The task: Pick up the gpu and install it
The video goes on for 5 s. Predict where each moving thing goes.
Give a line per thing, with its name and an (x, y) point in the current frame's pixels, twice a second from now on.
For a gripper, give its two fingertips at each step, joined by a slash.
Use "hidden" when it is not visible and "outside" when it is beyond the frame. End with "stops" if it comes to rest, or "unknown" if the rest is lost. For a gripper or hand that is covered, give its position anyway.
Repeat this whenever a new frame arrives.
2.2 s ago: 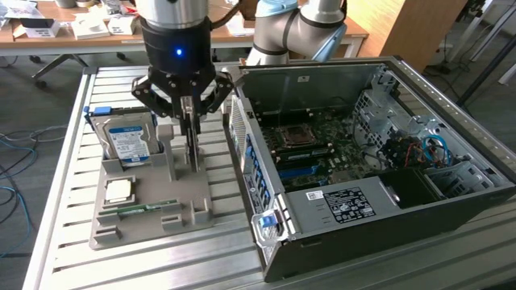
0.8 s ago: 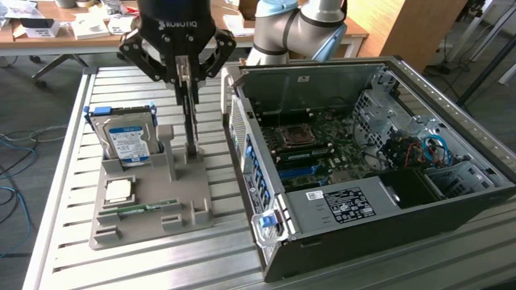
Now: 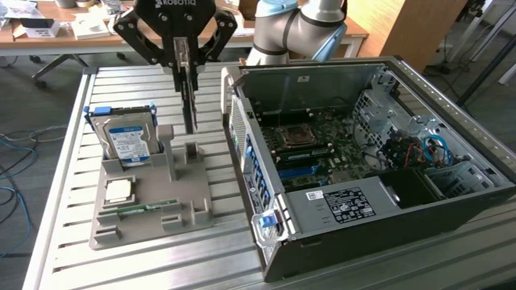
graphics card with black fan: (186, 91) (190, 90) (194, 89) (202, 87) (216, 86) (232, 85) (247, 84) (261, 84) (275, 83) (288, 82) (302, 81)
gripper: (193, 88)/(180, 89) (192, 86)/(180, 87) (197, 86)/(185, 87) (208, 85)/(196, 86) (221, 84)/(209, 85) (236, 83)/(225, 83) (250, 81)/(239, 82) (265, 80)/(254, 81) (279, 79)/(269, 80) (293, 78)/(283, 79) (307, 77)/(297, 77)

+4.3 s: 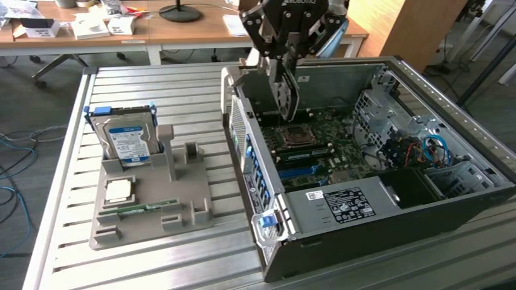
graphics card with black fan: (283, 82) (297, 81) (310, 81) (324, 80) (333, 79) (341, 78) (350, 77) (359, 76) (365, 75) (368, 74) (369, 74)
gripper: (288, 78)/(277, 79) (301, 77)/(291, 78) (315, 76)/(305, 77) (328, 75)/(318, 76) (340, 74)/(331, 75) (349, 73)/(340, 74) (358, 73)/(349, 73) (366, 72)/(357, 72) (370, 72)/(362, 72) (375, 71)/(367, 72) (376, 71)/(367, 72)

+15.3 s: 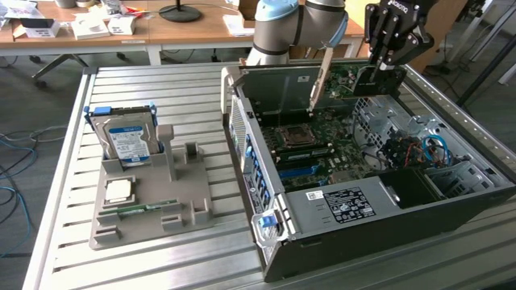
graphics card with black fan: (360, 80) (357, 80) (354, 81) (350, 84) (347, 86) (344, 88) (341, 90) (341, 91) (339, 93) (337, 99) (335, 102)
gripper: (370, 73)/(375, 78) (369, 73)/(374, 78) (364, 73)/(369, 78) (360, 73)/(365, 79) (357, 75)/(362, 81) (354, 80)/(358, 85) (351, 84)/(355, 89) (351, 84)/(355, 89) (349, 87)/(353, 92) (347, 92)/(351, 97) (345, 96)/(349, 101)

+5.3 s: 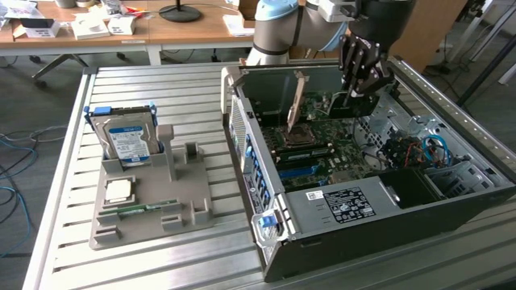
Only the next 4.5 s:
graphics card with black fan: (335, 104) (335, 104) (335, 104) (334, 105) (333, 107) (332, 110) (330, 114) (329, 117) stops
gripper: (345, 98)/(348, 103) (344, 98)/(348, 104) (344, 98)/(348, 104) (344, 98)/(348, 104) (344, 100)/(348, 106) (342, 104)/(346, 110) (341, 107)/(345, 113) (340, 110)/(343, 116) (339, 113)/(343, 118) (338, 114)/(342, 120)

